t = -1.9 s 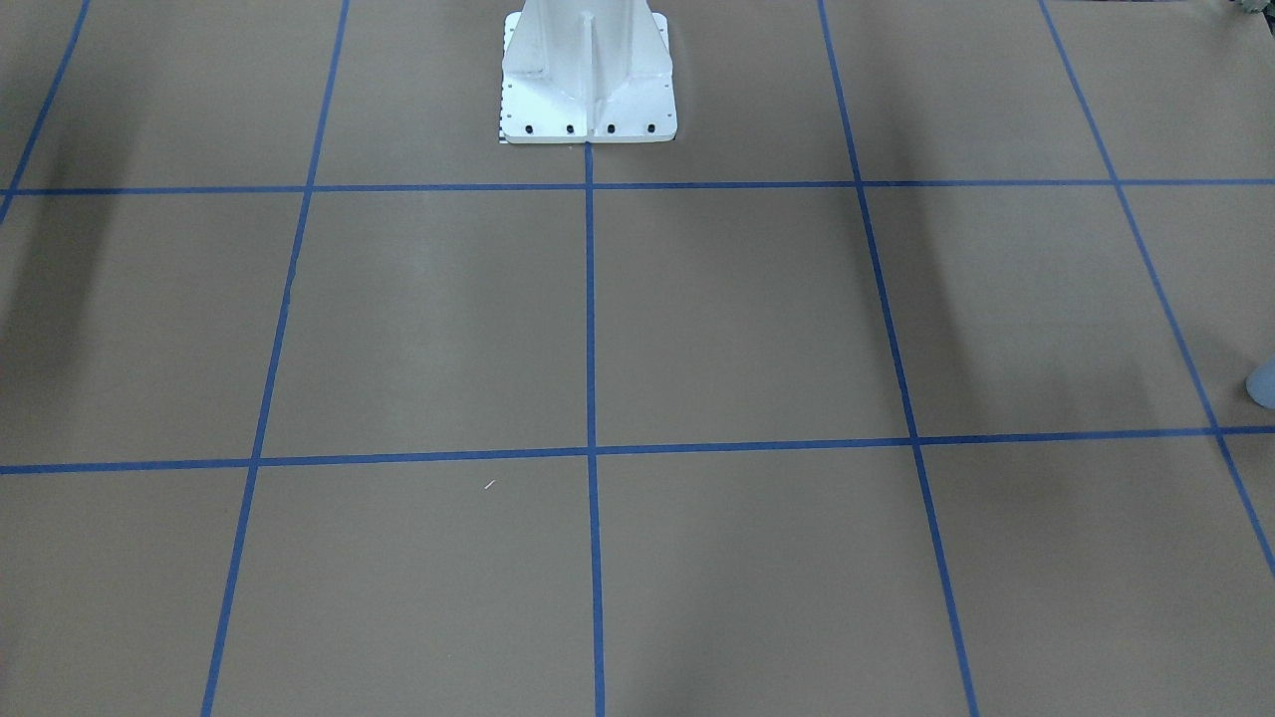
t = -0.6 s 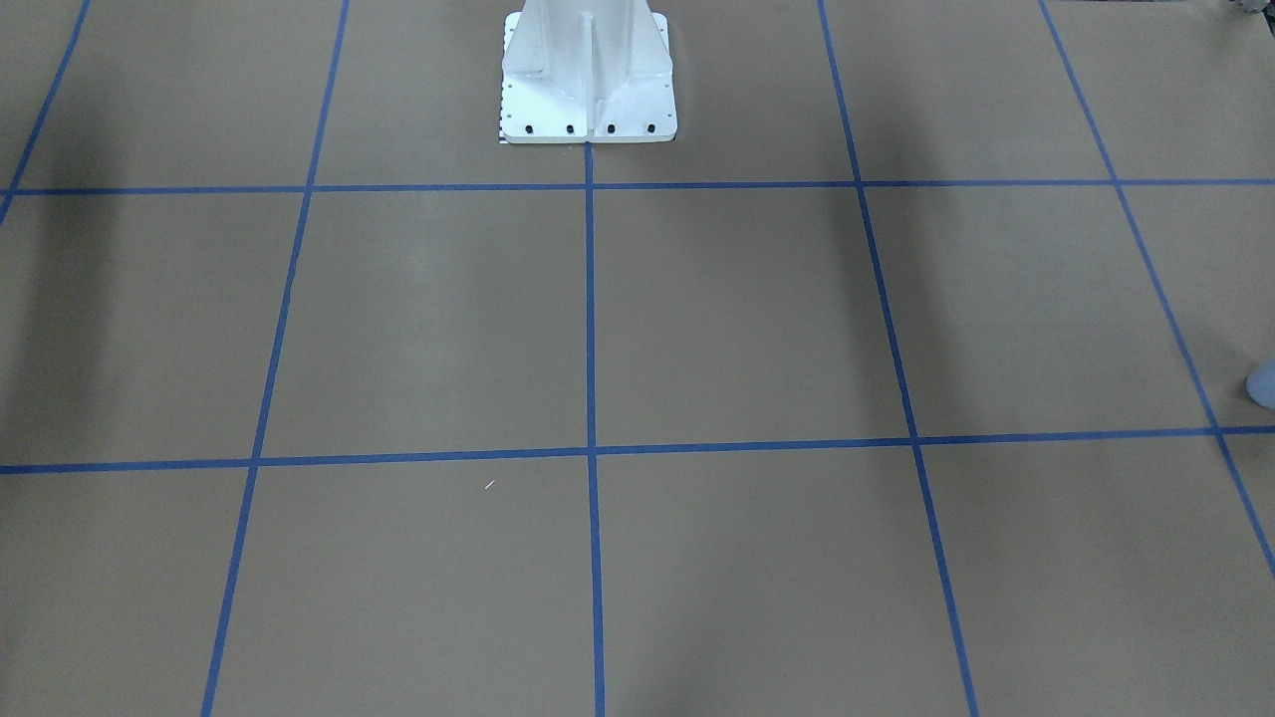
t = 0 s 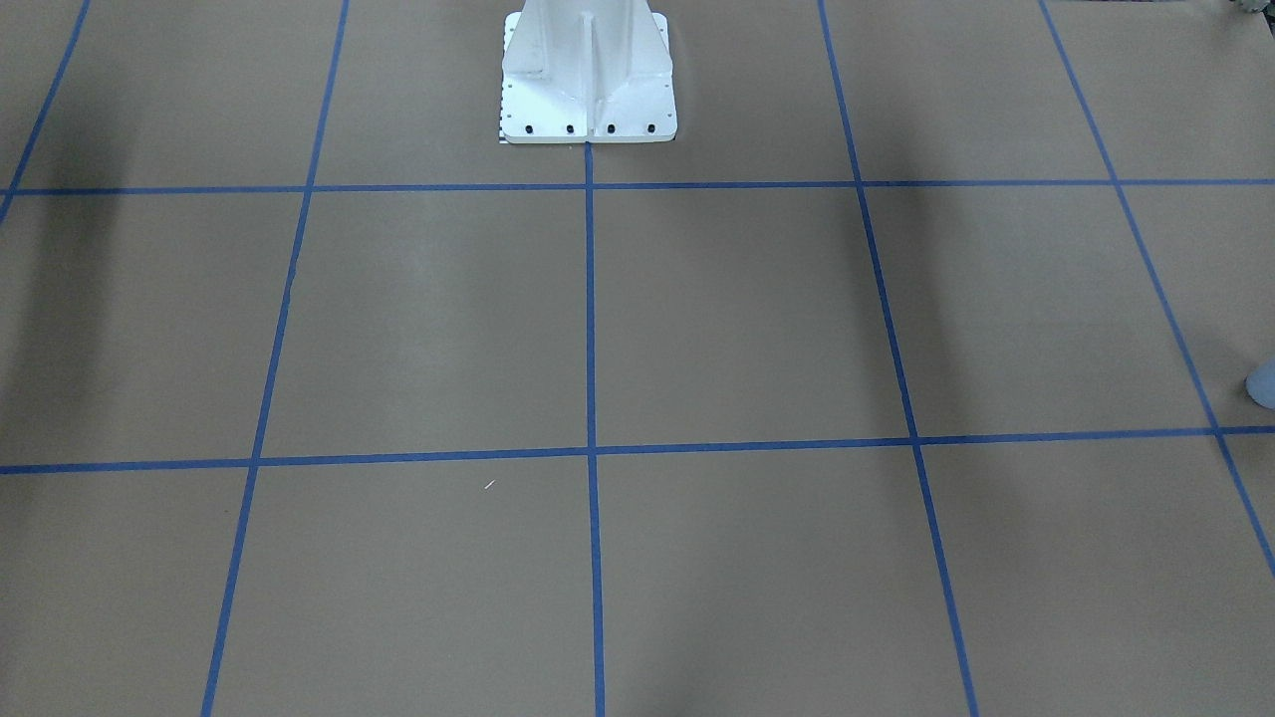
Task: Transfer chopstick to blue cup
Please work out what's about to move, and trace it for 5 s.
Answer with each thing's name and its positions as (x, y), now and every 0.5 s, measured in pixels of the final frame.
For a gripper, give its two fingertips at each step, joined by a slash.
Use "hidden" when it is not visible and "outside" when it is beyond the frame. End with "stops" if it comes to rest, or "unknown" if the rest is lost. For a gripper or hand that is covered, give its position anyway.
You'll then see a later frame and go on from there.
blue cup: (1271, 374) (1271, 374) (1271, 374) (1271, 374) (1271, 374) (1266, 362) (1226, 348) (1034, 331) (842, 314) (693, 307) (605, 311)
right gripper: outside outside outside outside outside outside outside outside outside (723, 305)/(735, 306) (632, 306)/(644, 308)

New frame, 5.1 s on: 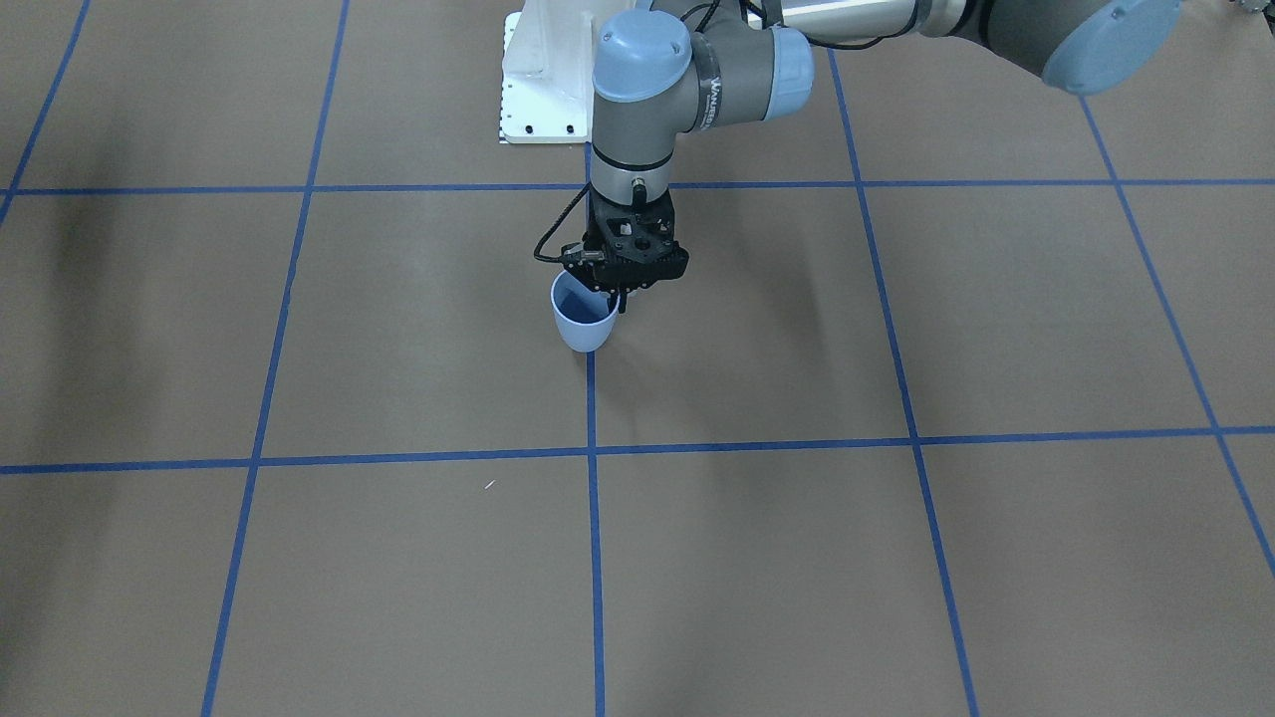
right gripper: (610, 307)/(622, 309) (593, 293)/(629, 296) (577, 279)/(637, 283) (573, 259)/(657, 264) (750, 267)/(849, 283) (988, 299)/(1102, 329) outside outside outside outside outside

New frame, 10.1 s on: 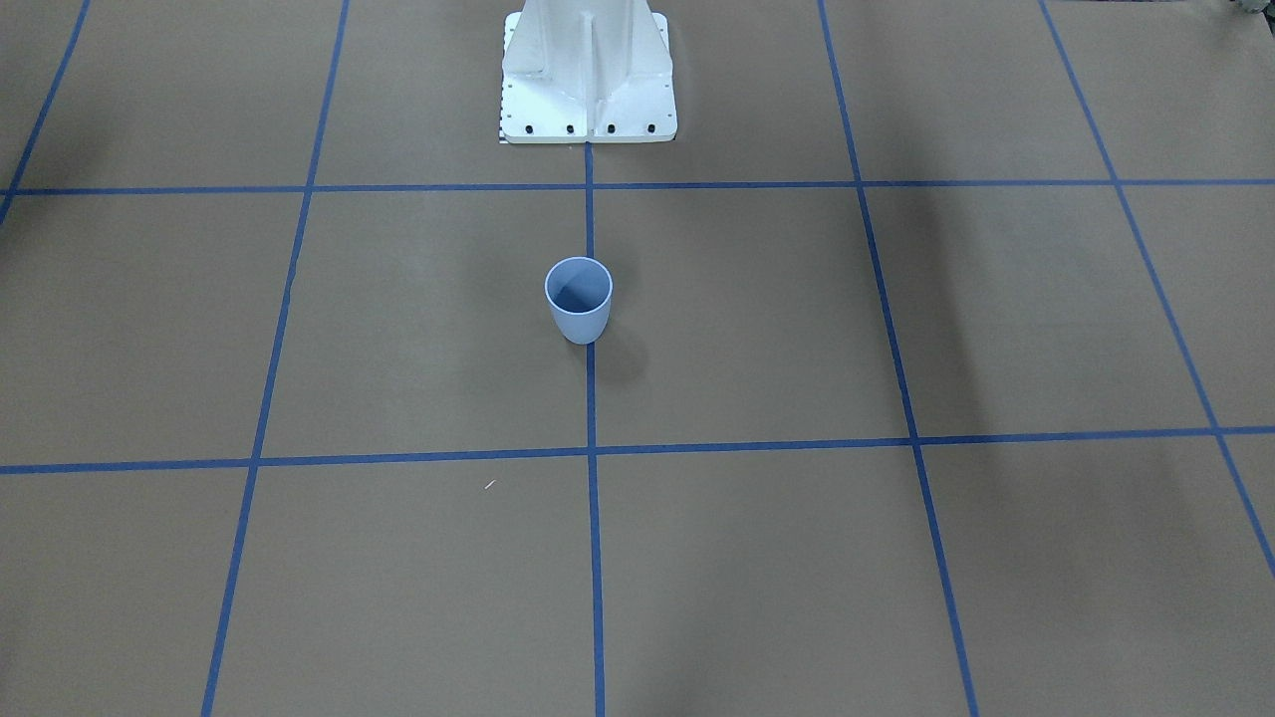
pink chopstick: hidden hidden hidden hidden hidden (270, 327) (391, 300) (512, 274) (574, 264) (581, 275) (586, 296)
left gripper: outside outside outside outside outside (203, 330)/(225, 319) (347, 301)/(366, 294) (491, 273)/(508, 269) (565, 260)/(580, 259) (567, 263)/(591, 262) (556, 268)/(605, 264)

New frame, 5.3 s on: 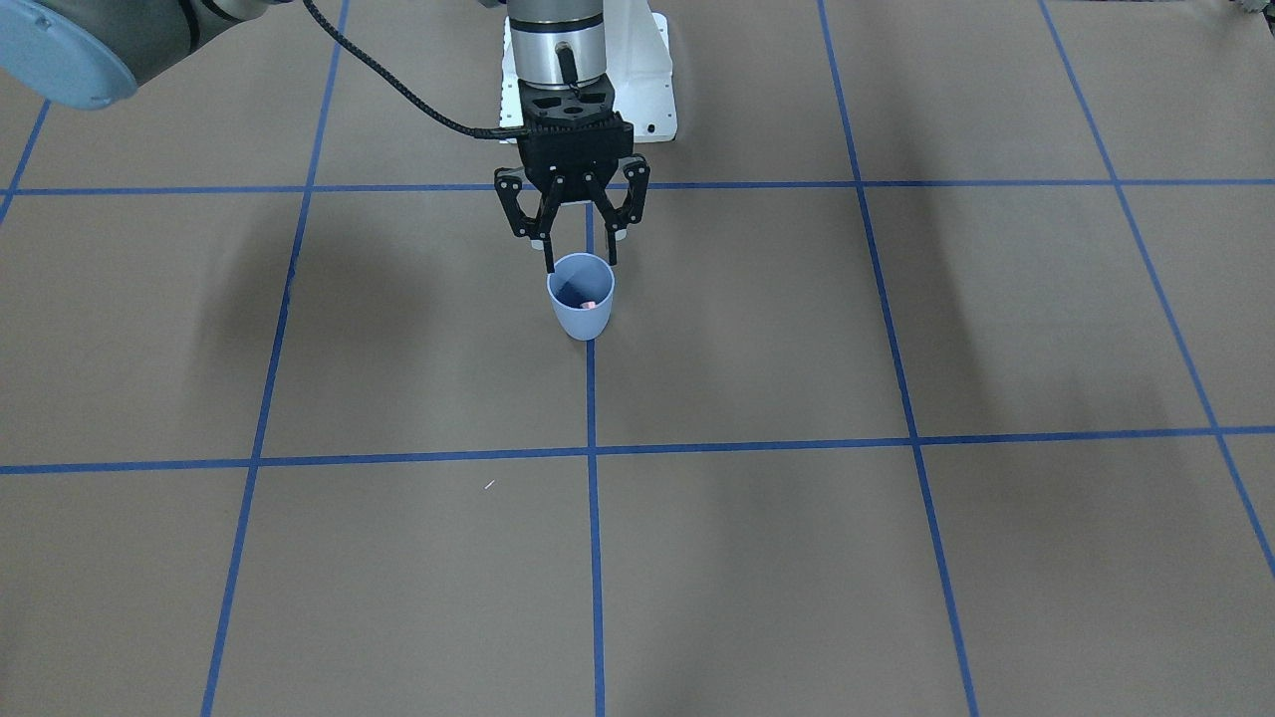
left gripper: (550, 271)/(612, 265) (517, 272)/(609, 258) (370, 326)/(481, 302) (153, 412)/(276, 379) outside outside outside outside outside outside outside

